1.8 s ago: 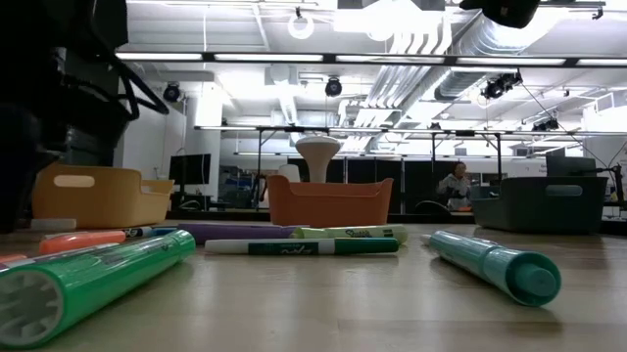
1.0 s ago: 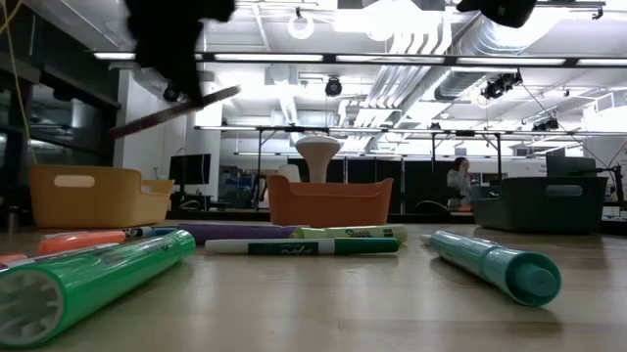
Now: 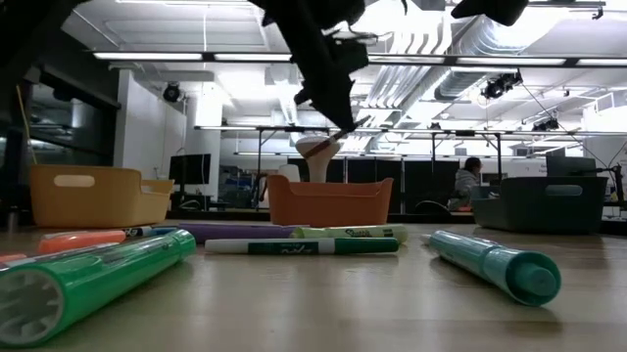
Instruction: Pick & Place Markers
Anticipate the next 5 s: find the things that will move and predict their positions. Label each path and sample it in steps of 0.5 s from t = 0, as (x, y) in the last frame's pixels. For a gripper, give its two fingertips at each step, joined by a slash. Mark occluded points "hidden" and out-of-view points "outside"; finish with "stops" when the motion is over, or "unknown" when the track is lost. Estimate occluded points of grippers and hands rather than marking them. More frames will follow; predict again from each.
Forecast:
red marker: (336, 137) (325, 164) (315, 191) hidden hidden hidden hidden hidden hidden hidden hidden
orange bin: (329, 202) (320, 202) (312, 202) stops
robot's left gripper: (349, 121)/(350, 121) (339, 149)/(339, 149) (326, 179)/(326, 180) (329, 177)/(330, 178) (315, 175)/(318, 176) (298, 134)/(305, 132) (288, 116)/(299, 114) (281, 99)/(292, 97) (201, 137)/(216, 131) (131, 175)/(146, 174) (133, 191)/(148, 190)
robot's right gripper: outside/(454, 14) outside/(450, 21) outside/(449, 22) outside/(450, 22) outside/(454, 24) outside/(456, 22) outside/(465, 25) (509, 3)/(497, 32) (512, 1)/(500, 29) (511, 11)/(502, 36) (512, 12)/(503, 37)

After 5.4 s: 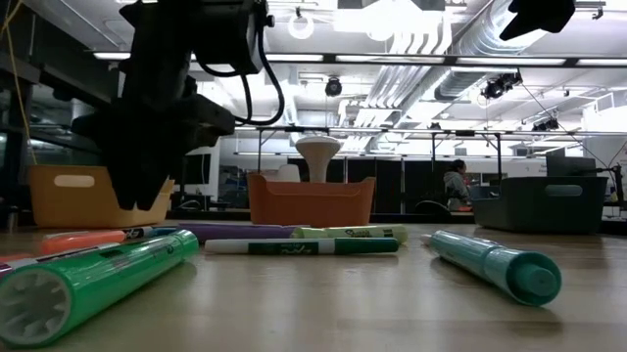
black and white Expo marker: (112, 235) (112, 235) (108, 236) (105, 236) (104, 236) (112, 226) (152, 198) (224, 162) (283, 136) (291, 152) (299, 169)
robot's left gripper: (132, 191)/(147, 191) (126, 208)/(141, 208) (123, 224)/(137, 224) (106, 254)/(109, 254) (105, 253)/(107, 254) (127, 227)/(129, 227) (204, 171)/(206, 171) (275, 132)/(277, 132) (290, 123)/(291, 122) (284, 135)/(285, 135) (313, 150)/(313, 150)
robot's right gripper: (513, 12)/(504, 37) (534, 21)/(523, 45) (549, 51)/(539, 75) (549, 52)/(538, 76) (550, 51)/(539, 75) (546, 16)/(535, 45) (516, 34)/(505, 65) (538, 61)/(515, 91) (540, 88)/(517, 115) stops

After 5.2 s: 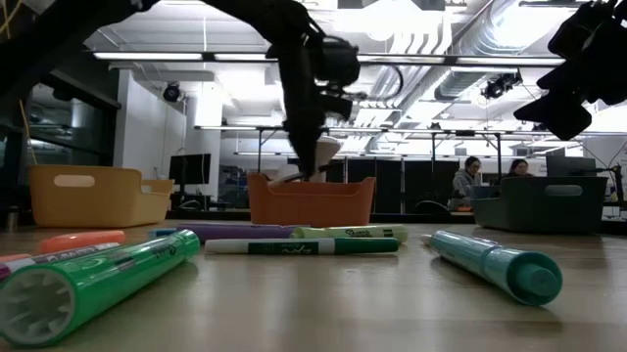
robot's left gripper: (311, 163)/(311, 163) (310, 166)/(310, 166) (309, 166)/(309, 166) (307, 153)/(308, 153) (296, 139)/(296, 137) (278, 133)/(276, 128) (263, 152)/(260, 144) (250, 161)/(241, 154) (269, 175)/(248, 165) (270, 198)/(251, 194) (271, 226)/(253, 229)

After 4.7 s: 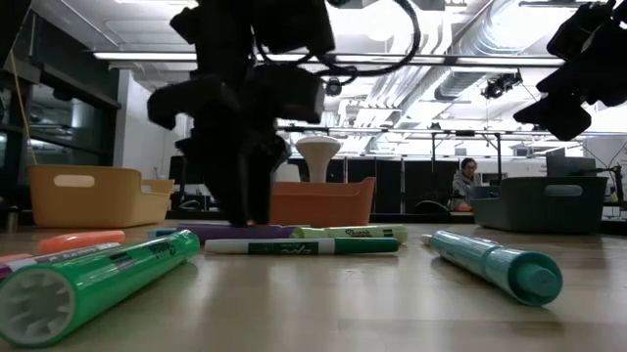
purple highlighter: (240, 234) (240, 234) (240, 234) (240, 234) (242, 234) (241, 189) (240, 143) (223, 122) (183, 137) (142, 152) (126, 169)
robot's left gripper: (270, 206)/(251, 203) (273, 230)/(256, 237) (265, 250)/(249, 254) (267, 252)/(260, 253) (254, 261)/(250, 262) (257, 237)/(253, 238) (263, 162)/(260, 161) (234, 100)/(236, 96) (174, 124)/(178, 123) (146, 148)/(152, 147) (129, 163)/(135, 163)

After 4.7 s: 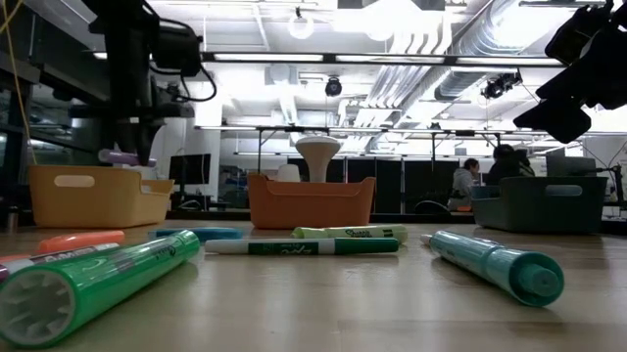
purple highlighter: (126, 158) (126, 176) (125, 186) hidden hidden hidden hidden hidden hidden hidden hidden
robot's left gripper: (140, 153)/(146, 153) (126, 170)/(133, 171) (130, 187)/(137, 188) (129, 191)/(148, 194) (144, 163)/(162, 164) (154, 149)/(171, 146) (150, 136)/(172, 126) (161, 116)/(195, 102) (169, 108)/(220, 92) (130, 164)/(196, 150) (125, 190)/(194, 178)

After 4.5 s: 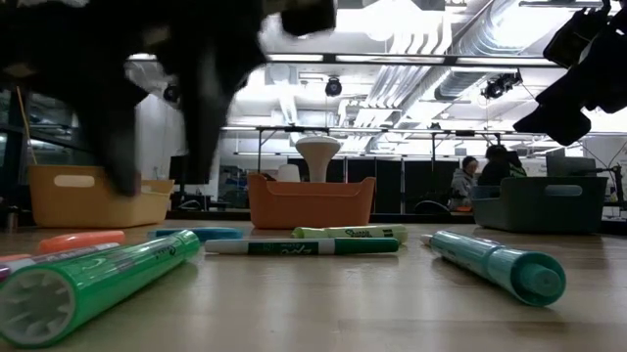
green highlighter: (99, 284) (98, 283) (97, 283) (98, 282) (107, 279) (141, 268) (210, 193) (212, 76) (171, 98) (132, 128) (120, 170)
robot's left gripper: (130, 164)/(196, 150) (125, 190)/(194, 178) (139, 228)/(208, 219) (99, 305)/(158, 304) (117, 310)/(137, 310) (166, 257)/(182, 257) (254, 184)/(266, 182) (222, 69)/(230, 68) (183, 74)/(188, 74) (132, 120)/(137, 121) (130, 165)/(136, 166)

